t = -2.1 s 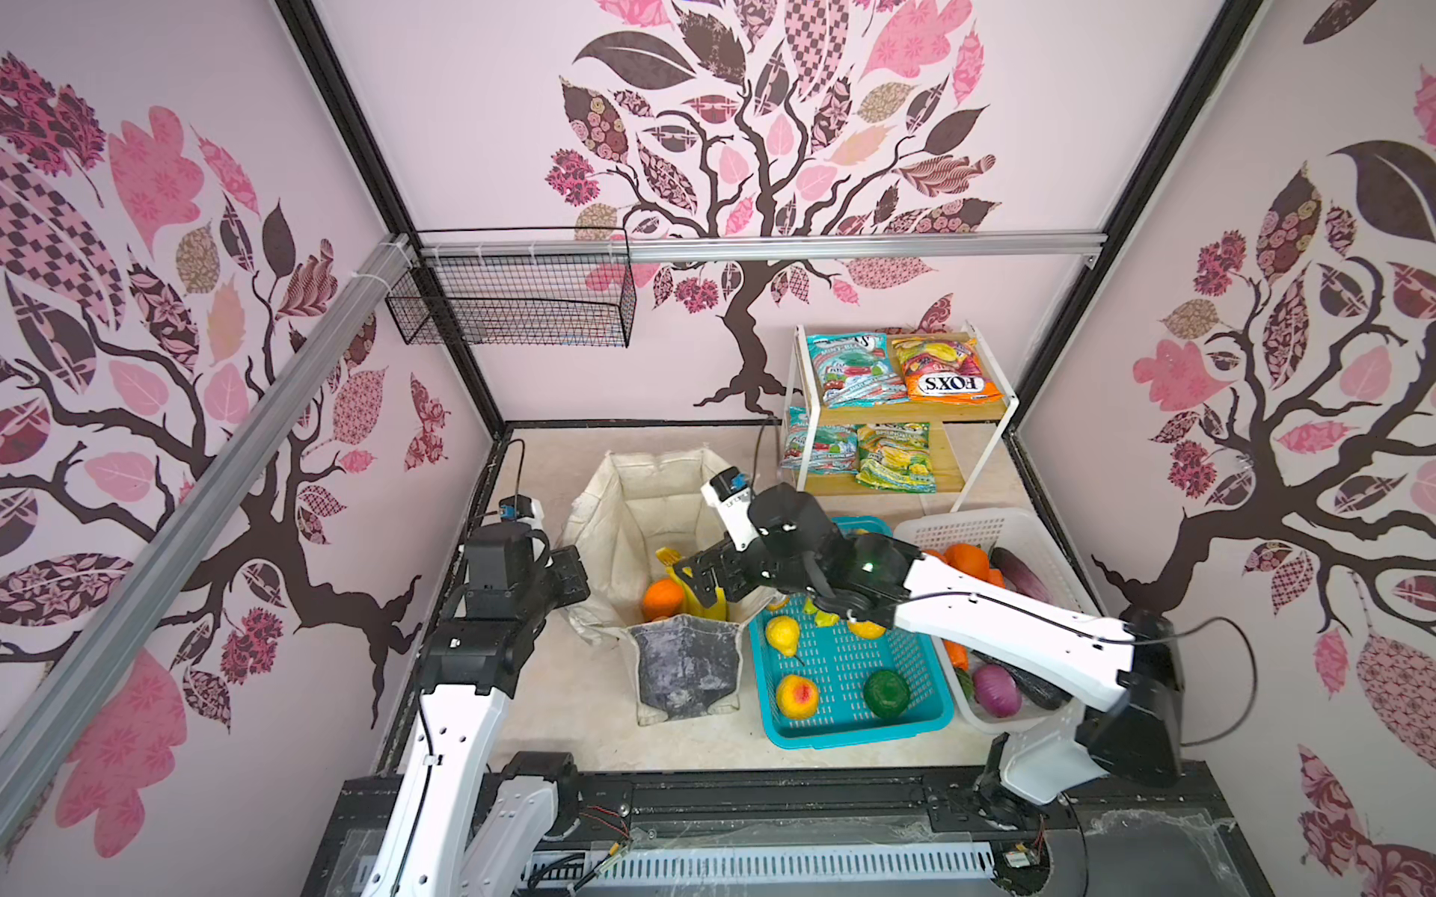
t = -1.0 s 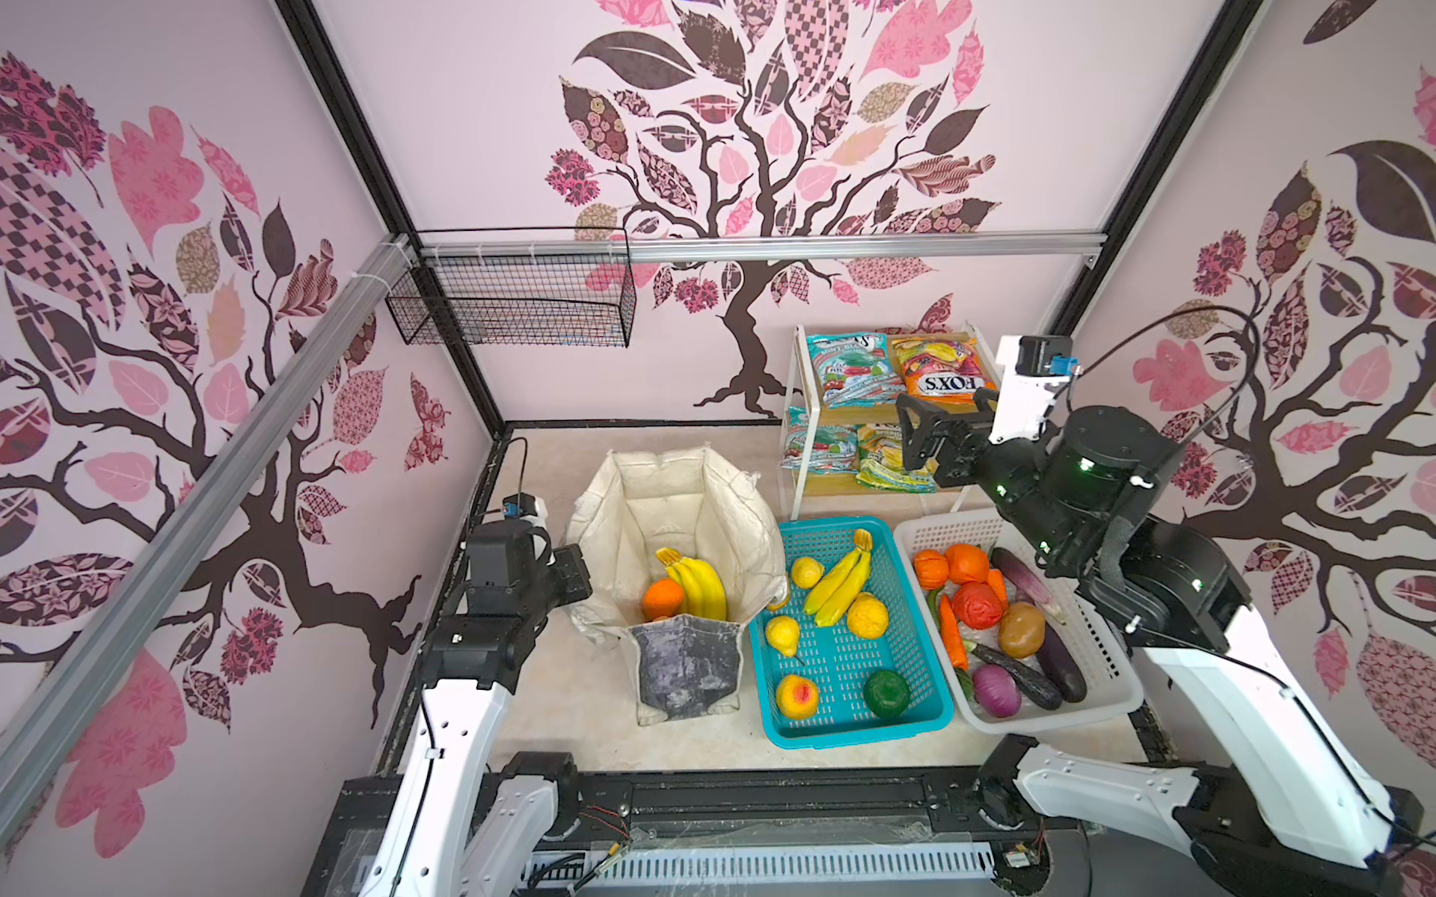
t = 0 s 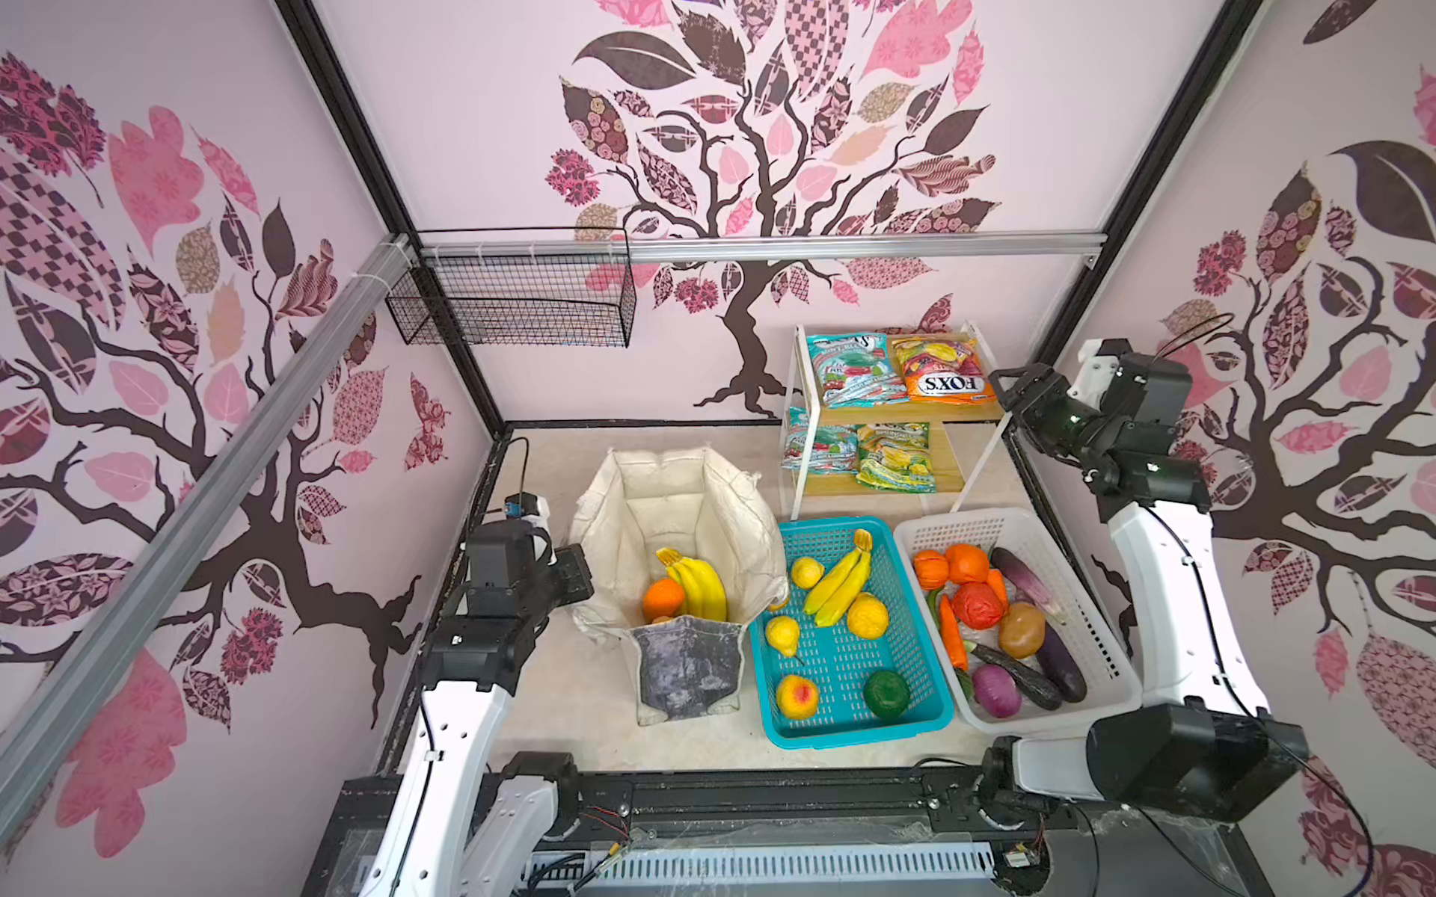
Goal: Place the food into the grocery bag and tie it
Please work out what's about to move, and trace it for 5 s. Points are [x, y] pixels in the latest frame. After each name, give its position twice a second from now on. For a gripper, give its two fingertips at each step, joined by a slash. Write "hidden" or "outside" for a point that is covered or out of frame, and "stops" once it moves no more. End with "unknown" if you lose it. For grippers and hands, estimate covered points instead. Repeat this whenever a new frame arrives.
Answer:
orange Fox's candy bag: [942, 368] [942, 368] [942, 368] [942, 368] [943, 367] [952, 363] [978, 357] [967, 366] [956, 379] [901, 418] [779, 479]
robot's right gripper: [993, 374]/[1012, 401] [991, 372]/[1000, 396] [983, 383]/[990, 406] [981, 389]/[985, 403] [981, 395]/[981, 396] [988, 372]/[988, 373] [1000, 336]/[1001, 336] [1015, 313]/[1015, 314] [1000, 331]/[1000, 332] [939, 365]/[940, 365] [758, 451]/[758, 451]

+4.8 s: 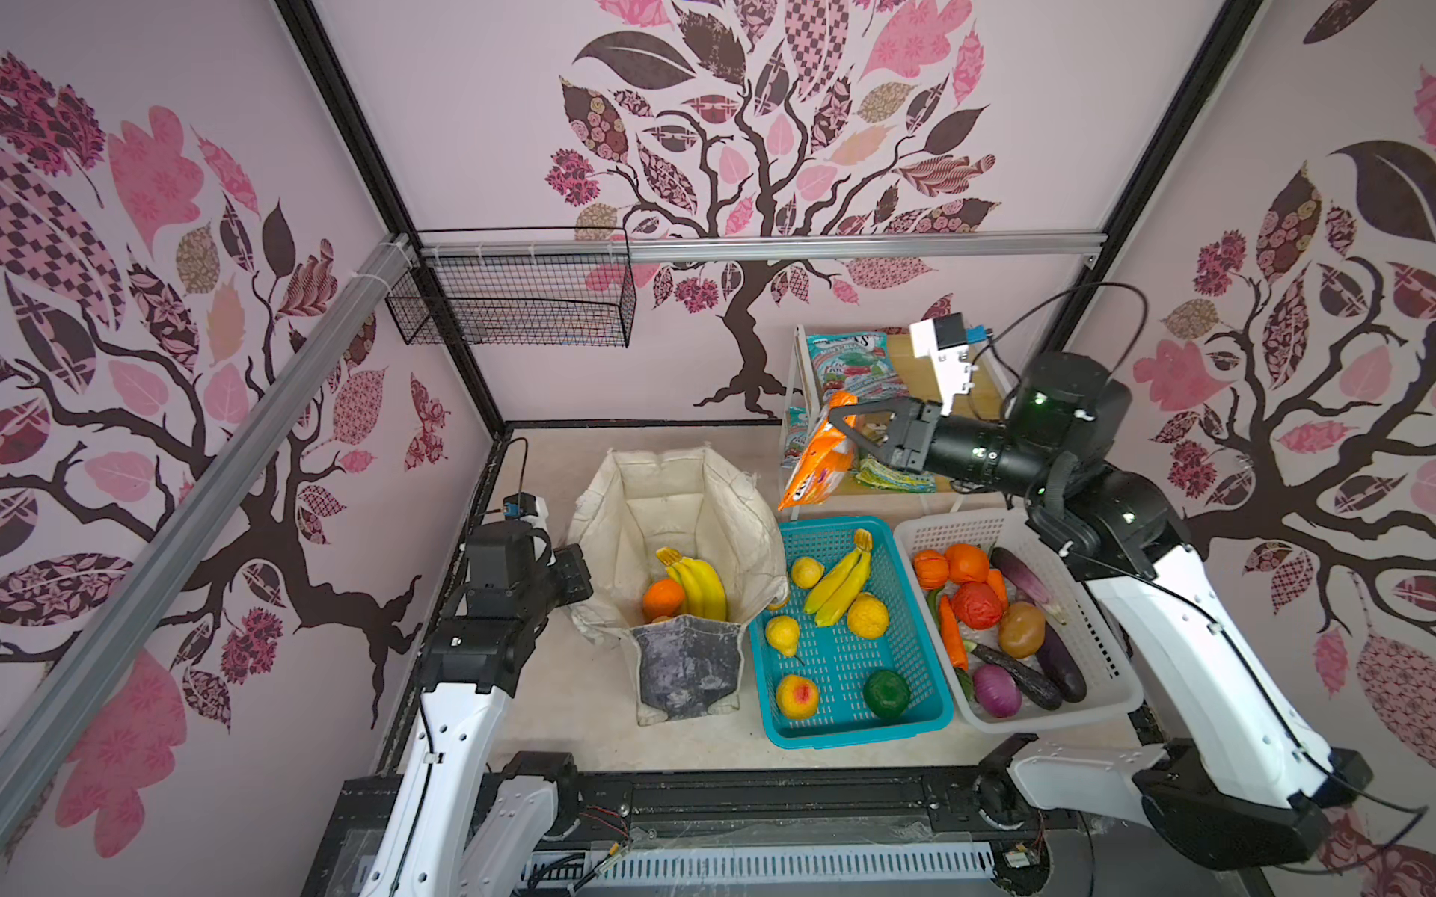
orange Fox's candy bag: [819, 460] [718, 508] [648, 531] [653, 558] [655, 558] [662, 550] [666, 544] stops
robot's right gripper: [830, 414]/[830, 414] [706, 480]/[707, 480] [648, 502]/[649, 502] [651, 535]/[652, 535] [669, 539]/[672, 539] [671, 543]/[699, 536] [674, 514]/[729, 500] [736, 505]/[793, 490] [800, 520]/[856, 512] [833, 529]/[887, 529] [868, 534]/[920, 547]

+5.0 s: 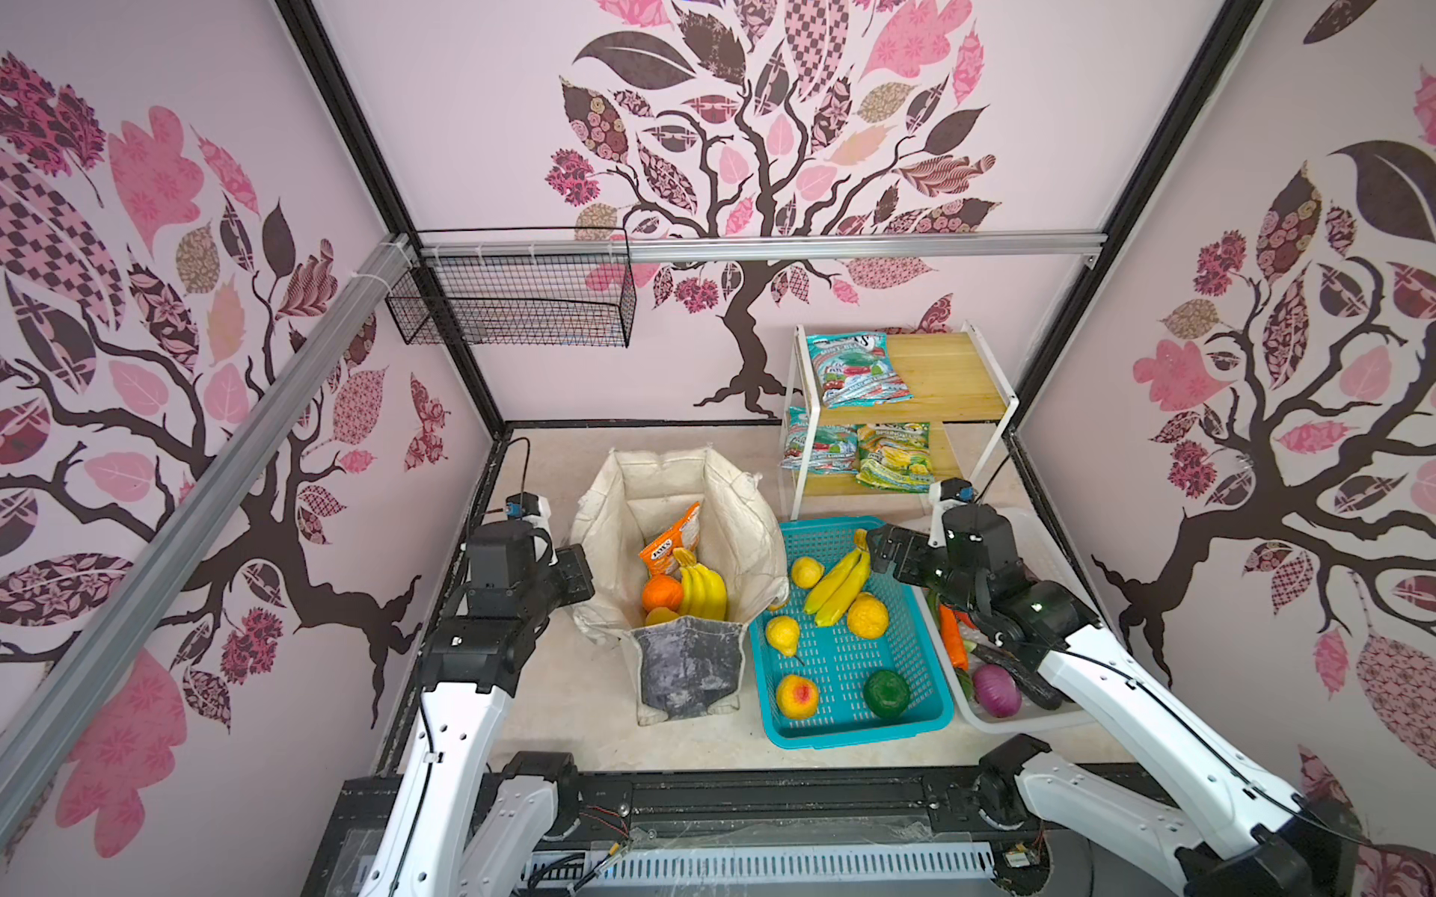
robot's right gripper: [868, 534]/[920, 547] [892, 528]/[940, 549] [908, 529]/[952, 555] [907, 530]/[950, 556] [912, 515]/[951, 545] [917, 481]/[949, 508] [919, 477]/[939, 493] [921, 479]/[934, 490] [925, 478]/[936, 491] [926, 472]/[935, 487] [926, 479]/[927, 479]

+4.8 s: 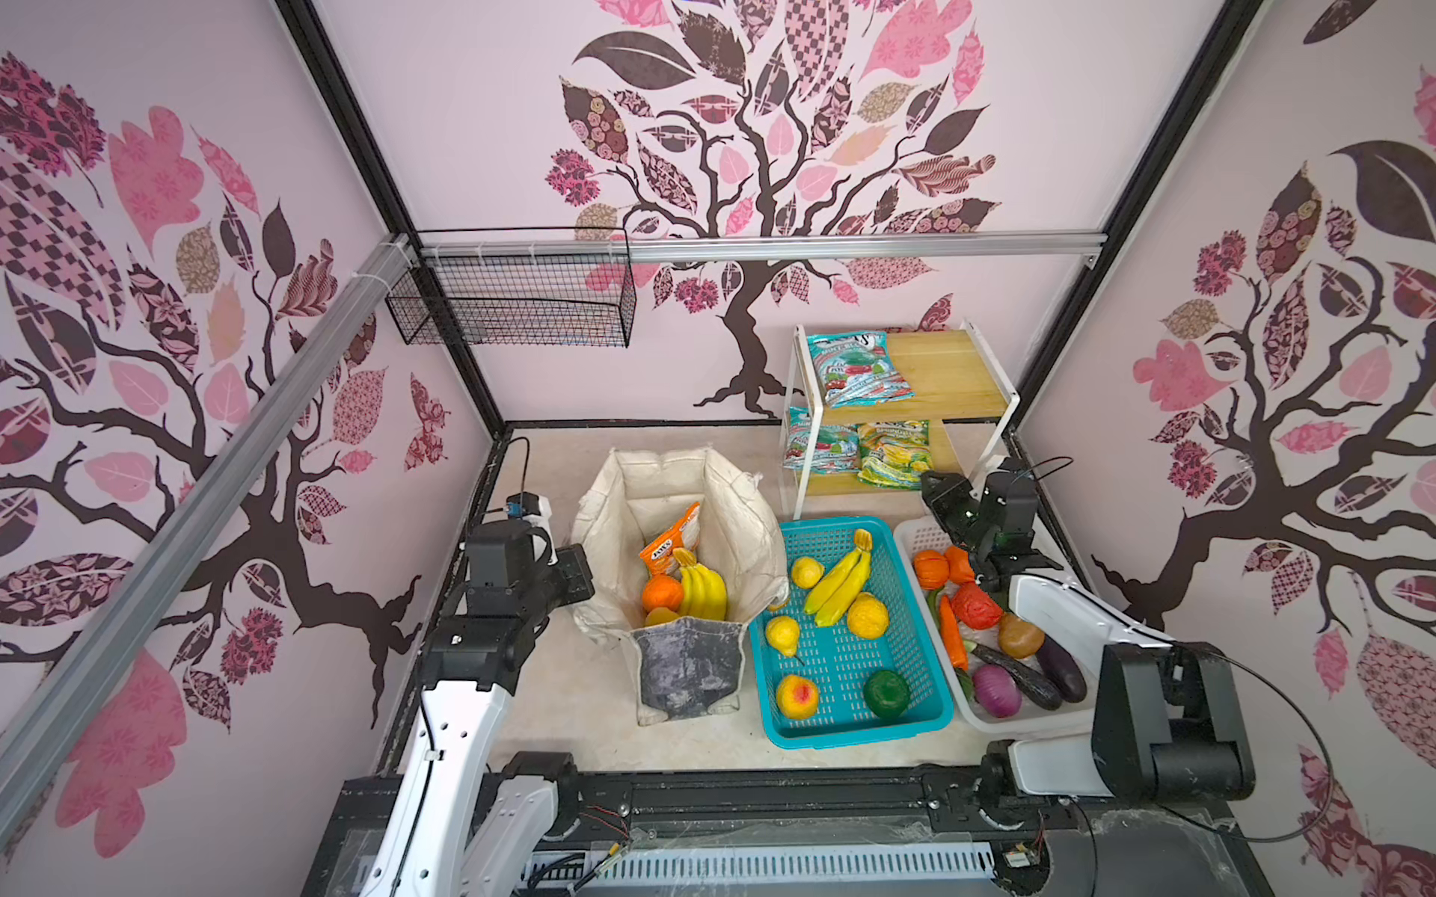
green and yellow candy bag: [895, 453] [901, 456] [909, 458] [917, 477] [893, 520] [823, 543] [769, 555] [714, 567] [672, 576] stops
robot's right gripper: [924, 474]/[932, 487] [930, 478]/[931, 479] [944, 469]/[944, 470] [949, 462]/[950, 463] [919, 490]/[920, 490] [835, 498]/[835, 498] [683, 499]/[684, 499] [648, 532]/[649, 532] [699, 555]/[702, 554] [711, 553]/[748, 545] [781, 535]/[837, 526]

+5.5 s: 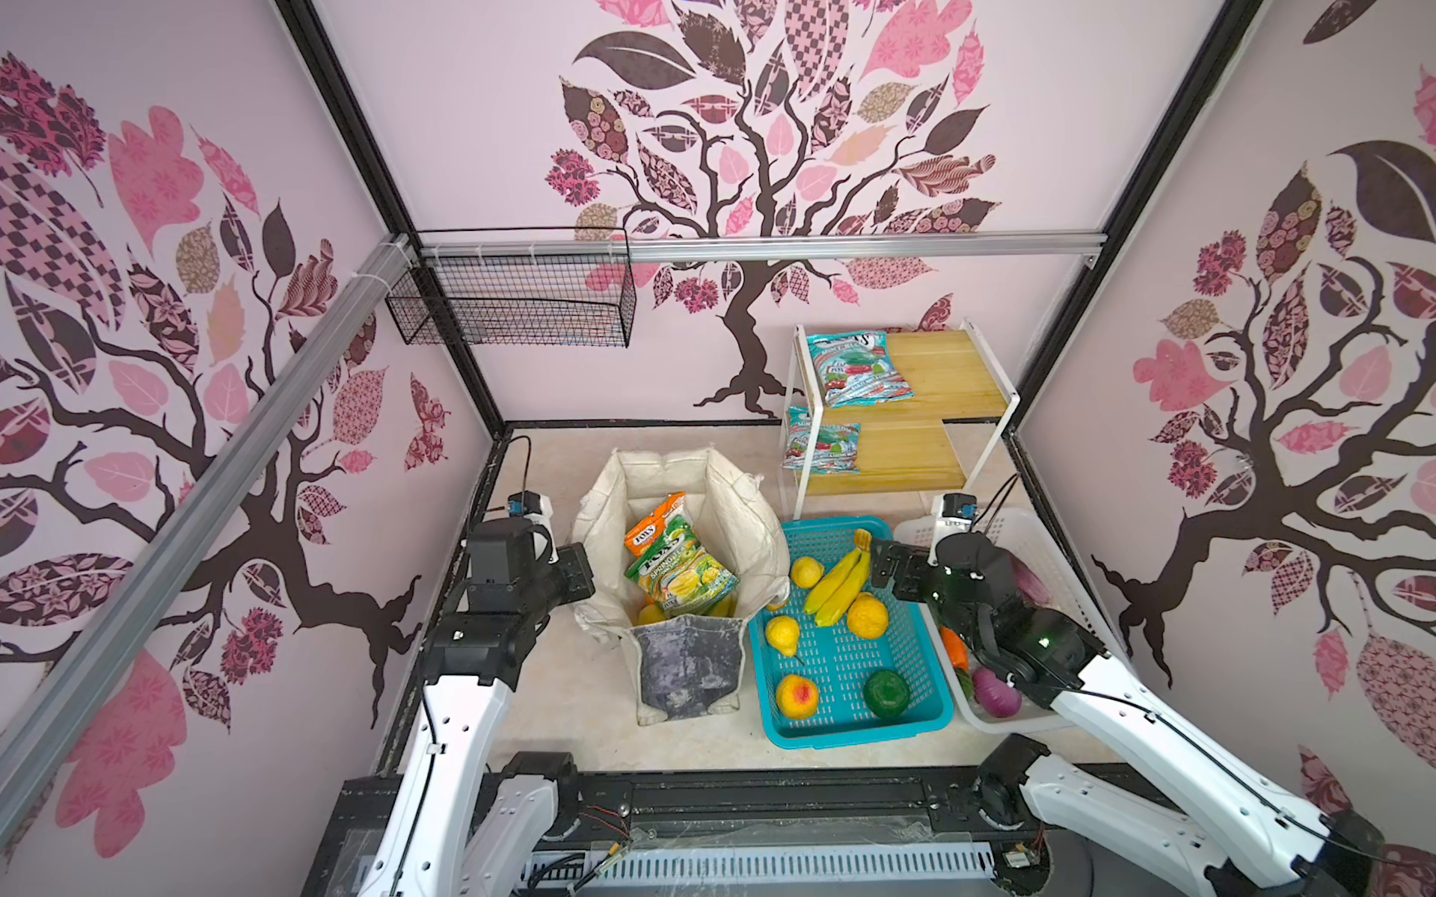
robot's right gripper: [873, 542]/[930, 549] [948, 545]/[1000, 577] [869, 546]/[913, 561] [903, 553]/[947, 577] [919, 558]/[957, 581] [915, 557]/[950, 582] [921, 563]/[950, 589] [915, 560]/[942, 585] [918, 563]/[938, 582] [927, 555]/[946, 571] [938, 559]/[959, 574]

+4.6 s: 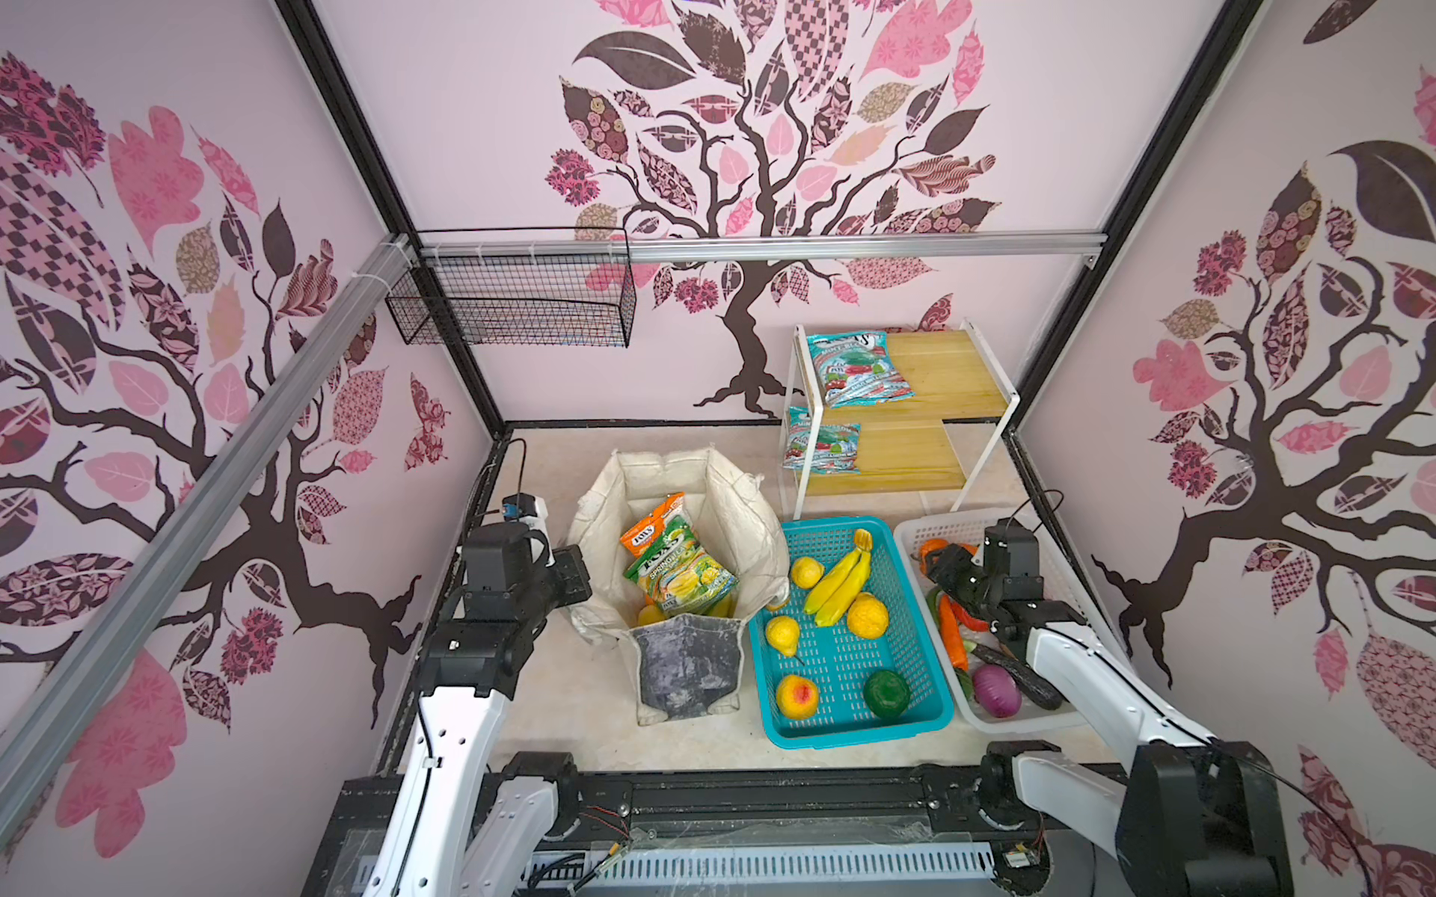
small orange pumpkin: [933, 556] [935, 549] [891, 540] [769, 531] [677, 543] [636, 589] stops
robot's right gripper: [929, 556]/[947, 572] [940, 557]/[961, 572] [898, 536]/[920, 543] [754, 534]/[779, 528] [671, 550]/[702, 540] [669, 564]/[709, 551] [681, 558]/[734, 540] [780, 520]/[839, 507] [929, 511]/[991, 527] [942, 559]/[994, 588] [951, 576]/[1002, 609]

